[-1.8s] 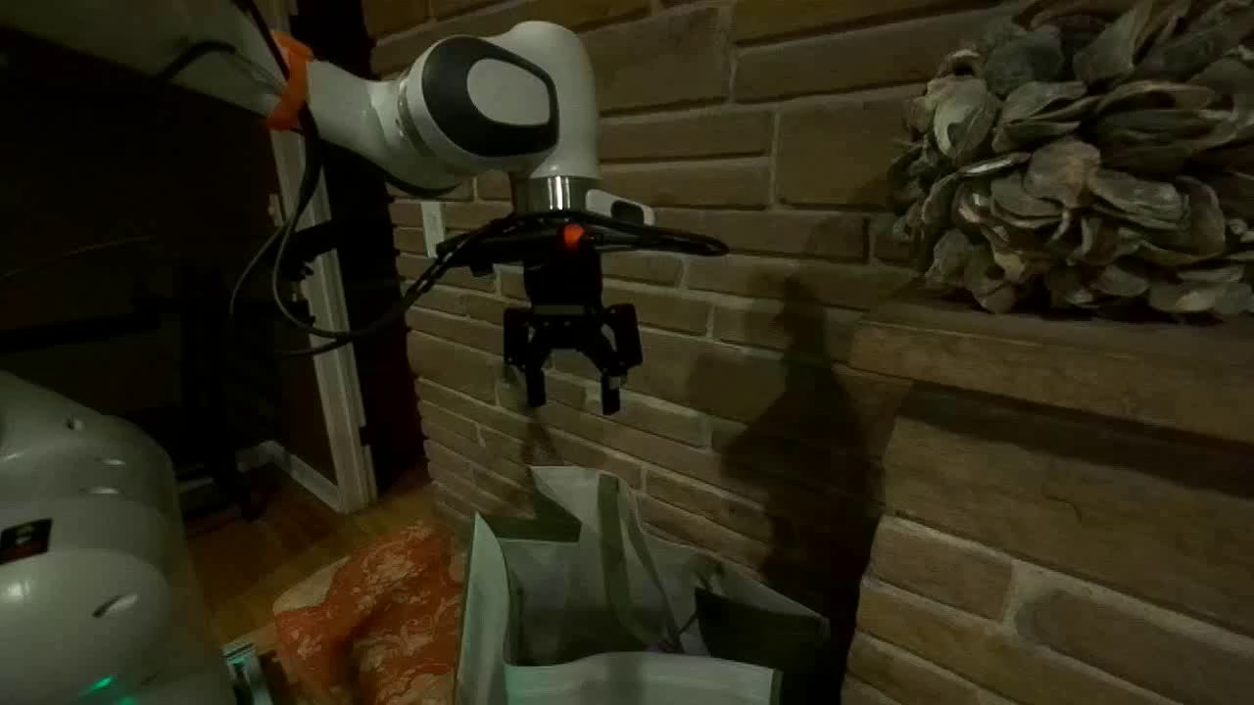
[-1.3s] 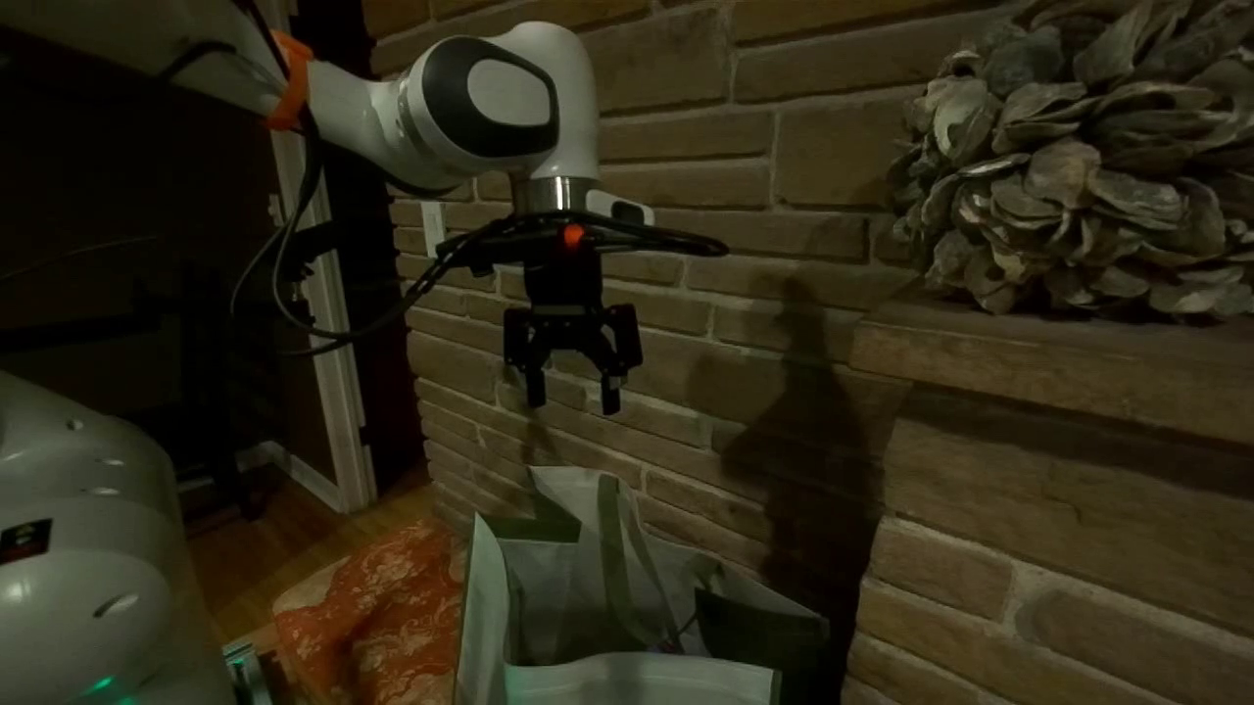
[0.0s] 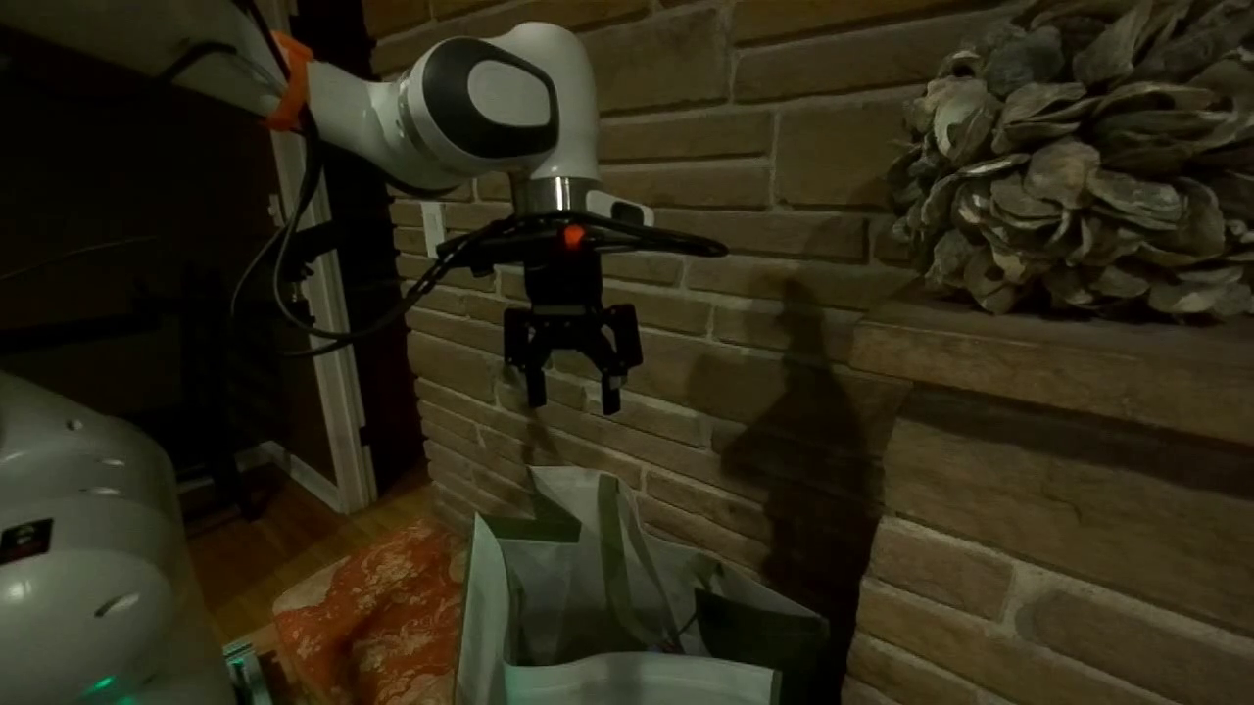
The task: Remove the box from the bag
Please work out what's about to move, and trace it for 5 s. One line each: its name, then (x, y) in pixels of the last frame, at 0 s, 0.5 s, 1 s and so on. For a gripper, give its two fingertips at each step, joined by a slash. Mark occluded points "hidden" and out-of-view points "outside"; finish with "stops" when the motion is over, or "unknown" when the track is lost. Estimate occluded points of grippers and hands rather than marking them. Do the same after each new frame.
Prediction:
gripper: (613, 410)/(545, 406) (614, 436)/(551, 432) (602, 456)/(539, 449) (614, 482)/(551, 482) (620, 540)/(556, 545) (634, 583)/(570, 592) (624, 628)/(562, 620) (627, 655)/(570, 632) (665, 652)/(609, 636) (696, 630)/(641, 625) (694, 627)/(640, 625)

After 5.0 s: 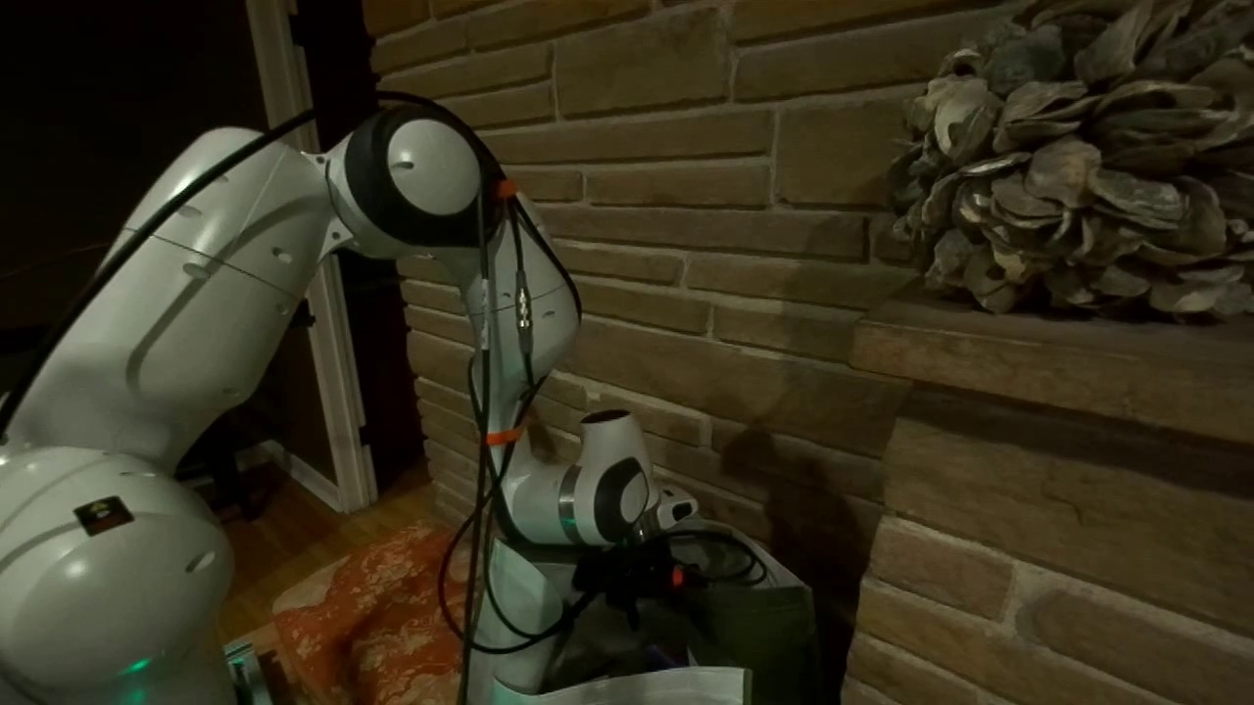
green and white tote bag: (633, 627) (640, 625) (653, 627) (663, 630) (669, 633) (673, 635) (674, 636) (675, 638) (668, 637) (652, 634) (637, 631)
gripper: (694, 627)/(640, 625) (684, 610)/(632, 621) (677, 619)/(626, 634) (682, 632)/(631, 648) (689, 639)/(639, 656) (696, 644)/(648, 663) (701, 645)/(658, 665) (695, 653)/(671, 664) (696, 643)/(692, 644) (682, 604)/(680, 604) (648, 562)/(646, 562)

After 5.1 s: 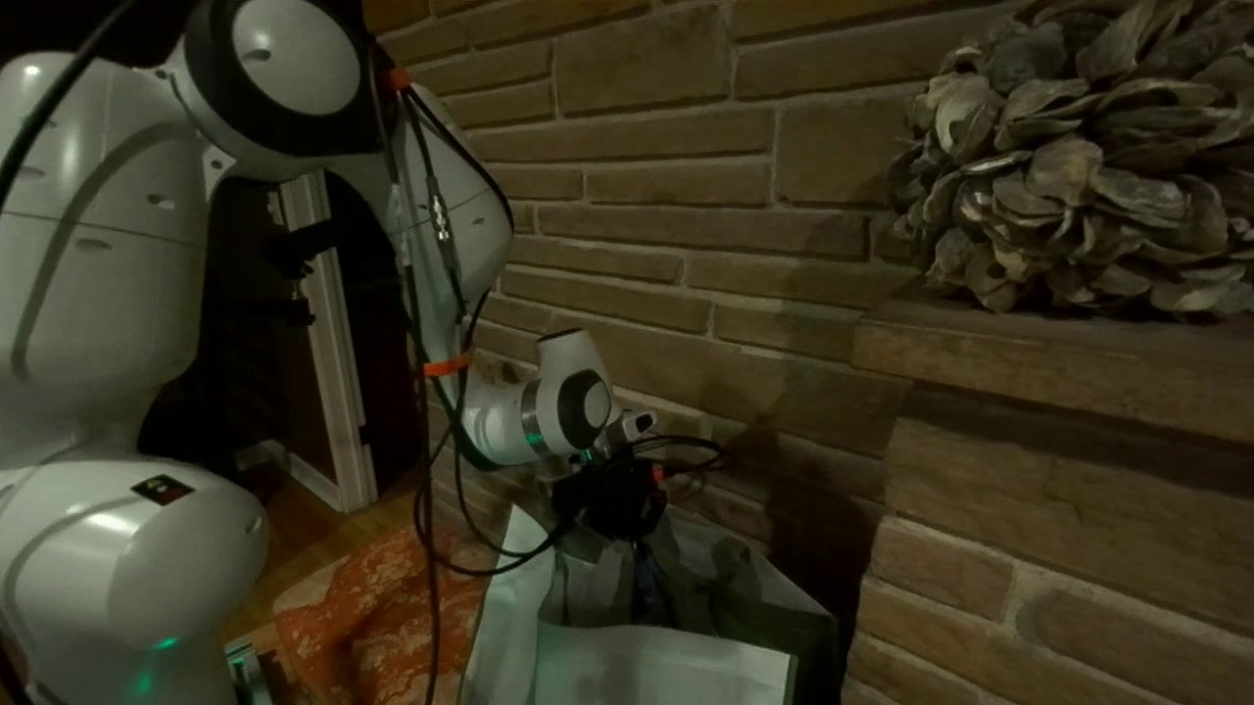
blue box of paintbrushes: (652, 603) (650, 535) (613, 469) (535, 458) (508, 479) (482, 499) (444, 467) (425, 442) (419, 449) (416, 469) (413, 488)
green and white tote bag: (635, 631) (627, 624) (611, 613) (591, 613) (588, 612) (585, 611) (591, 615) (600, 609) stops
gripper: (644, 554)/(642, 555) (628, 487)/(626, 488) (575, 402)/(574, 403) (492, 408)/(490, 409) (487, 428)/(485, 429) (479, 435)/(477, 436) (459, 392)/(457, 391) (456, 371)/(454, 370) (461, 398)/(459, 397) (452, 427)/(450, 426) (441, 432)/(439, 431)

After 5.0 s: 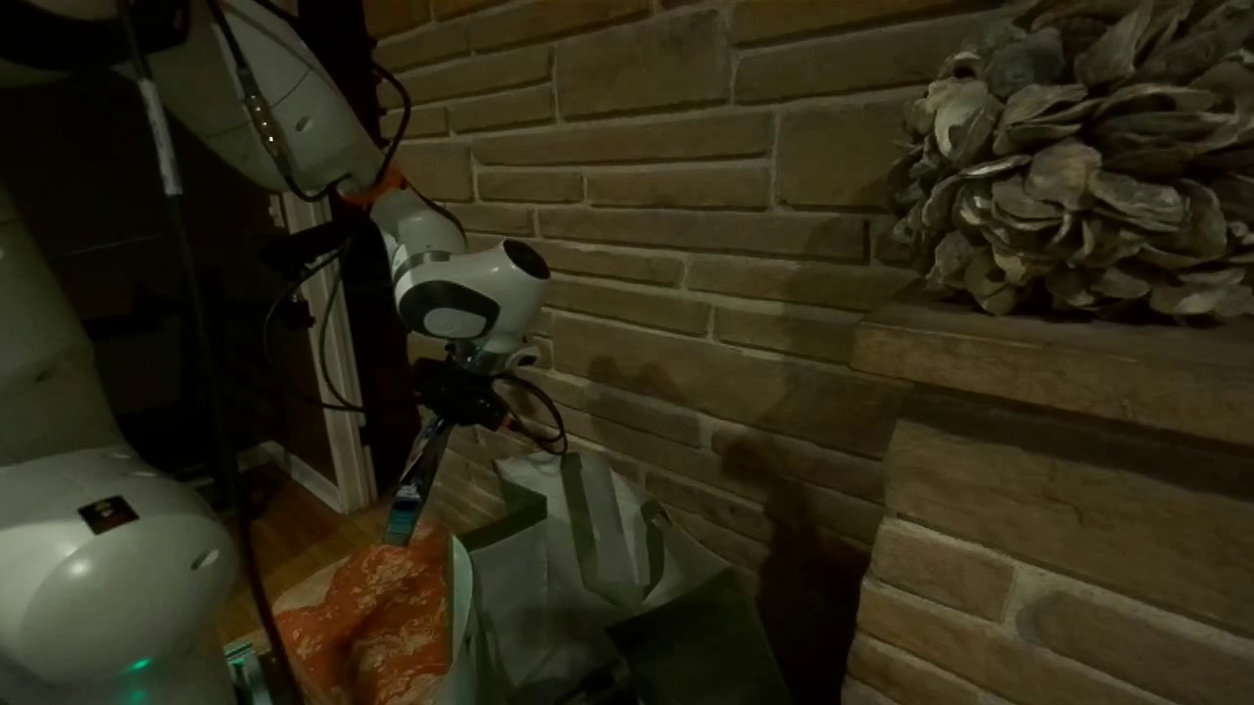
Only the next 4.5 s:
blue box of paintbrushes: (413, 488) (397, 509) (395, 535) (434, 567) (479, 589) (473, 593) (457, 592) (436, 605) (422, 617) (425, 617)
gripper: (441, 432)/(439, 431) (424, 456)/(423, 456) (426, 480)/(425, 480) (455, 513)/(453, 513) (484, 527)/(482, 527) (484, 537)/(483, 537) (494, 538)/(473, 536) (495, 514)/(451, 511) (497, 494)/(448, 487) (489, 483)/(439, 467)

